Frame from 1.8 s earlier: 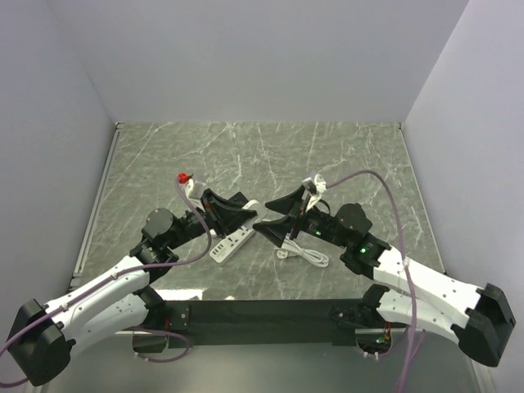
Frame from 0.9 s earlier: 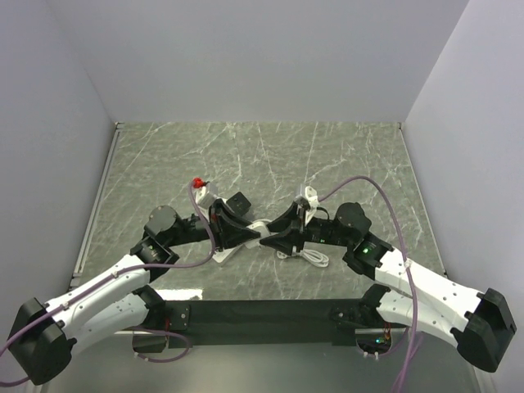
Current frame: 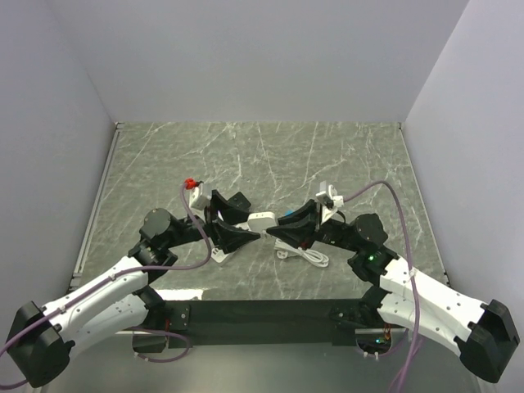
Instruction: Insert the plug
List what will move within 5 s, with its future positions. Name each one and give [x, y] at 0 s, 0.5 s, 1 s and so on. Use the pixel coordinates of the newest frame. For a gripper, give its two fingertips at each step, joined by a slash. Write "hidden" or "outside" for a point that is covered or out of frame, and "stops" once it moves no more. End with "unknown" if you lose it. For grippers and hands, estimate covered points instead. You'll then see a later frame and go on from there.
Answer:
white plug adapter: [261, 222] [260, 221] [260, 220] [262, 223] [266, 237] [269, 248] [270, 249] [271, 248] [276, 232] [288, 224] [287, 226]
robot's left gripper: [256, 216]/[260, 234] [259, 217]/[261, 231] [261, 226]/[261, 229] [262, 229]/[262, 234] [263, 244]/[263, 249] [266, 252]/[265, 257] [267, 254]/[266, 258] [267, 254]/[267, 258] [265, 232]/[270, 256] [217, 194]/[239, 203] [196, 212]/[215, 205]
robot's right gripper: [267, 228]/[268, 223] [265, 228]/[265, 222] [264, 226]/[265, 221] [265, 236]/[269, 217] [274, 240]/[283, 217] [269, 246]/[275, 225] [263, 252]/[267, 235] [266, 250]/[267, 247] [273, 233]/[276, 229] [288, 225]/[291, 222] [287, 229]/[291, 226]

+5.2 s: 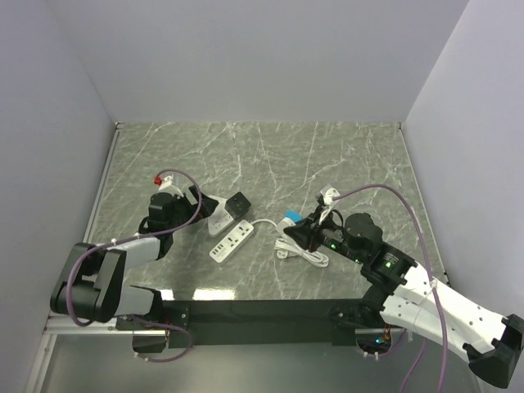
white plug adapter: [287, 227] [283, 225] [278, 224] [276, 223] [270, 226] [258, 225] stops
white rectangular power strip: [232, 242] [232, 242] [232, 242] [237, 247] [247, 253] [255, 255] stops
white triangular socket block: [219, 213] [219, 213] [225, 211] [225, 219] [232, 222] [235, 223] stops
black cube adapter: [237, 205] [237, 205] [247, 205] [246, 208] [248, 206] [253, 205] stops
robot's left gripper: [198, 209]/[217, 202] [208, 211]/[219, 207] [216, 207]/[220, 205] [216, 217]/[220, 214] [221, 222]/[225, 219] [227, 224]/[231, 221] stops
robot's right gripper: [285, 228]/[288, 225] [281, 226]/[284, 223] [277, 225]/[280, 222] [274, 222]/[278, 221] [268, 223]/[272, 223] [255, 223]/[259, 223] stops

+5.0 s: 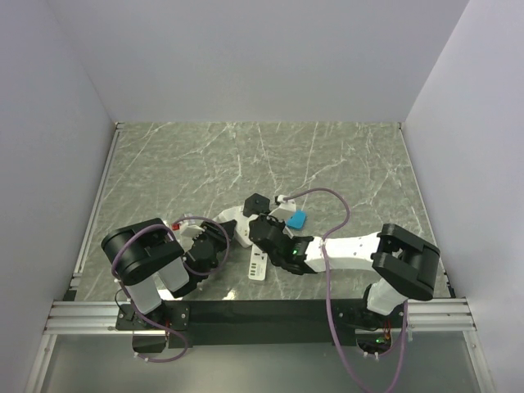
white plug adapter: [254, 225] [253, 225] [251, 225] [251, 226] hidden hidden hidden hidden hidden hidden [232, 214]
white triangular socket block: [237, 224] [237, 224] [237, 224] [237, 224] [237, 224] [237, 224] [236, 223] [238, 223] [243, 222] [244, 219] [224, 209]
black cube adapter: [256, 205] [256, 205] [256, 205] [256, 205] [256, 205] [255, 205] [255, 205] [257, 206] [262, 208] [263, 205] [240, 192]
robot's left gripper: [231, 224]/[235, 221] [231, 224]/[235, 221] [231, 224]/[235, 221] [231, 224]/[235, 221] [231, 225]/[235, 222] [230, 225]/[234, 222] [230, 225]/[234, 222] [230, 225]/[234, 221] [236, 224]/[240, 221] [236, 220]/[240, 217] [212, 210]/[216, 206]
robot's right gripper: [252, 222]/[256, 223] [251, 222]/[256, 223] [250, 223]/[254, 224] [250, 226]/[254, 227] [251, 226]/[255, 227] [250, 226]/[254, 227] [249, 228]/[253, 229] [248, 228]/[252, 229] [246, 231]/[259, 232] [253, 225]/[279, 226] [297, 205]/[322, 212]

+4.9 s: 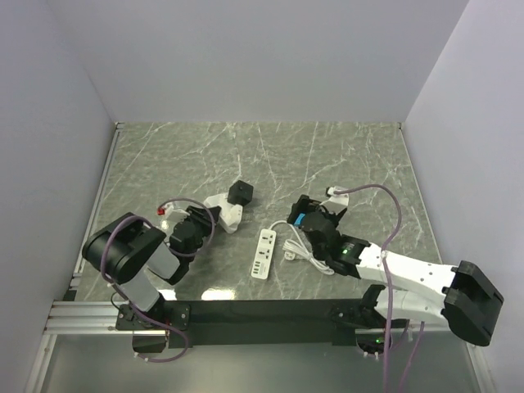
white plug adapter: [233, 215] [226, 208] [221, 206] [219, 205] [219, 205] hidden hidden [219, 205] stops
blue plug adapter: [301, 219] hidden hidden hidden hidden [284, 210] [276, 215] [276, 217] [278, 217] [275, 216] [261, 217]
white triangular socket block: [225, 210] [218, 203] [212, 203] stops
black cube adapter: [241, 193] [233, 186] [225, 184] stops
robot's left gripper: [214, 211]/[218, 207] [206, 203]/[211, 199] [195, 209]/[211, 196] [187, 204]/[204, 192] [196, 206]/[214, 199] [236, 211]/[252, 213] [257, 217]/[272, 220] [266, 218]/[273, 220] [274, 221]/[274, 222] [265, 210]/[266, 210] [251, 212]/[251, 212]
robot's right gripper: [294, 205]/[319, 211] [295, 218]/[321, 221] [291, 216]/[315, 217] [291, 218]/[312, 219] [293, 215]/[310, 216] [276, 218]/[294, 214] [265, 227]/[282, 219] [267, 226]/[284, 219] [270, 227]/[287, 221] [270, 226]/[293, 217] [275, 229]/[291, 215]

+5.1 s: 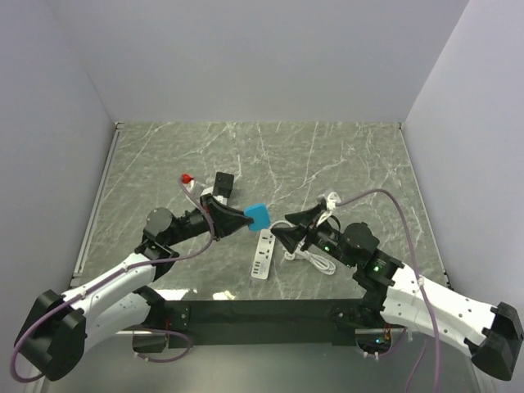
blue plug adapter: [257, 217] [261, 230] [262, 233] [265, 232] [278, 222] [294, 213] [297, 216] stops
white rectangular power strip: [264, 254] [264, 254] [264, 254] [264, 254] [264, 254] [264, 254] [264, 254] [264, 254] [271, 247] [271, 223] [269, 219]
bundled white cord: [309, 256] [309, 256] [309, 256] [309, 256] [309, 256] [309, 256] [309, 256] [309, 256] [311, 254] [311, 231] [309, 224]
robot's left gripper: [251, 217]/[251, 218] [255, 230]/[255, 230] [257, 231]/[257, 232] [253, 219]/[258, 236] [240, 217]/[249, 235] [236, 239]/[255, 246] [253, 245]/[276, 253] [251, 250]/[274, 258] [263, 247]/[277, 252] [261, 220]/[275, 222] [258, 221]/[280, 222]
robot's right gripper: [271, 228]/[285, 216] [265, 234]/[272, 220] [262, 233]/[264, 227] [267, 230]/[268, 227] [281, 216]/[284, 214] [294, 210]/[298, 209] [297, 212]/[301, 212] [298, 213]/[302, 212] [298, 213]/[302, 212] [301, 212]/[305, 212] [298, 215]/[302, 215]

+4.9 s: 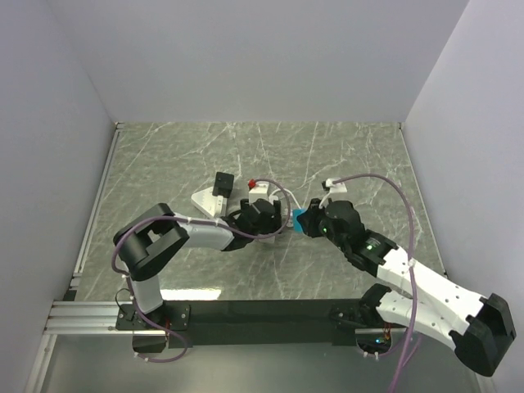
blue plug adapter: [300, 220] [290, 211] [280, 212] [278, 215] stops
robot's left gripper: [259, 219]/[280, 221] [246, 224]/[267, 226] [247, 223]/[264, 225] [253, 226]/[265, 228] [257, 226]/[265, 228] [257, 227]/[265, 228] [259, 227]/[266, 229] [262, 228]/[268, 228] [264, 226]/[268, 227] stops
robot's right gripper: [299, 217]/[303, 216] [285, 207]/[289, 207] [274, 208]/[279, 208] [274, 212]/[279, 212] [272, 210]/[277, 210] [273, 209]/[277, 209] stops

